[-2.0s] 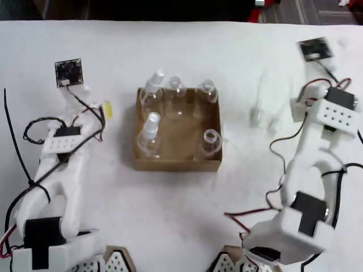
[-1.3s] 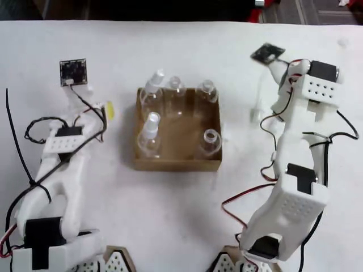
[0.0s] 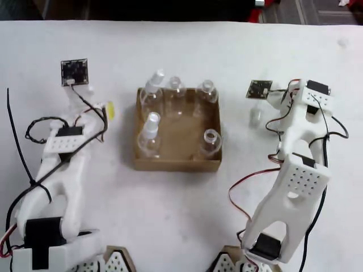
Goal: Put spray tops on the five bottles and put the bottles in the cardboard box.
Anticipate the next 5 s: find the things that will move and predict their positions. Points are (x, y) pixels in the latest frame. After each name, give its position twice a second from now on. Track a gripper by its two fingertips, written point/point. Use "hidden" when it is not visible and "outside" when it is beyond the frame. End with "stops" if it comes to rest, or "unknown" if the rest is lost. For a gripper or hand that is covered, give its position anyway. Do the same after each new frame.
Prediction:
right gripper: (287, 130)/(293, 116) (285, 131)/(290, 121) (283, 133)/(290, 125) (284, 130)/(291, 121) (278, 128)/(285, 118) (264, 128)/(276, 123) (251, 128)/(267, 128) (240, 123)/(258, 127) (233, 121)/(250, 125) (232, 122)/(249, 126) (231, 123)/(248, 127)

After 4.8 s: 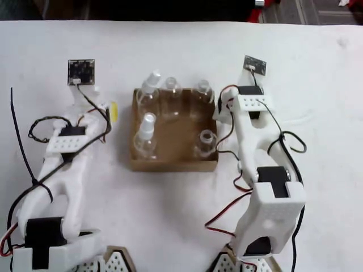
white spray top with tube: hidden hidden hidden (245, 127) (245, 127) (247, 128) (247, 128) (249, 123) (247, 105) (229, 71) (188, 77)
right gripper: (231, 122)/(248, 126) (230, 125)/(247, 128) (235, 127)/(251, 131) (240, 129)/(255, 135) (237, 129)/(247, 133) (248, 125)/(258, 129) (249, 124)/(258, 128) (252, 114)/(261, 119) (249, 89)/(262, 92) (217, 60)/(236, 53) (174, 69)/(189, 58)

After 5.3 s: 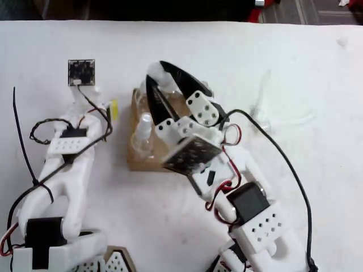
white spray top with tube: (163, 80) (176, 49) (173, 48) (169, 47) (167, 47) (167, 54) (168, 71) (169, 81) (169, 89) stops
right gripper: (147, 75)/(161, 61) (161, 35)/(178, 25) (159, 33)/(174, 24) (156, 32)/(171, 24) (154, 32)/(169, 24) (155, 39)/(168, 32) (158, 57)/(170, 51) (159, 65)/(173, 57) (159, 70)/(176, 61) (160, 72)/(177, 62) (166, 67)/(184, 57)

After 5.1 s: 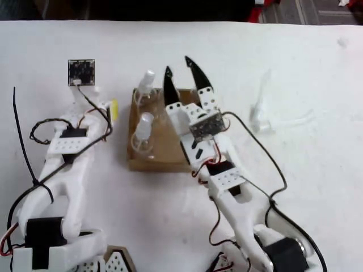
right gripper: (168, 66)/(185, 56) (198, 87)/(216, 82) (229, 108)/(246, 108) (250, 117)/(267, 121) (255, 110)/(272, 116) (259, 111)/(276, 114) (262, 114)/(280, 113) (267, 119)/(282, 111) (271, 124)/(281, 109) (272, 124)/(280, 108) (268, 122)/(273, 106)

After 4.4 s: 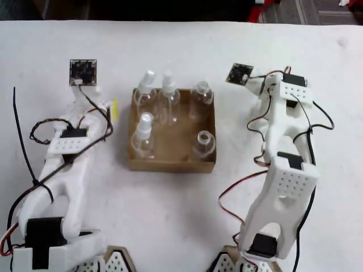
right gripper: (272, 125)/(281, 109) (269, 122)/(275, 107) (265, 120)/(268, 104) (270, 123)/(274, 108) (281, 131)/(287, 116) (274, 125)/(278, 110) (271, 123)/(275, 111) (270, 120)/(274, 110) (269, 118)/(274, 109) (255, 98)/(265, 90) (235, 82)/(248, 76)

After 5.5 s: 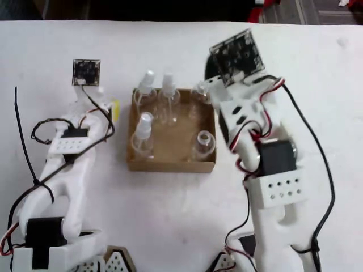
white spray top with tube: hidden (202, 50) (201, 53) (203, 61) (205, 60) (203, 61) (201, 64) (198, 68) (196, 74) (197, 80) (199, 83)
right gripper: (212, 57)/(228, 50) (189, 36)/(204, 30) (189, 40)/(204, 36) (192, 47)/(206, 43) (194, 46)/(208, 42) (192, 47)/(207, 43) (190, 50)/(204, 46) (187, 55)/(200, 52) (185, 60)/(198, 57) (186, 66)/(199, 63) (189, 69)/(202, 66)

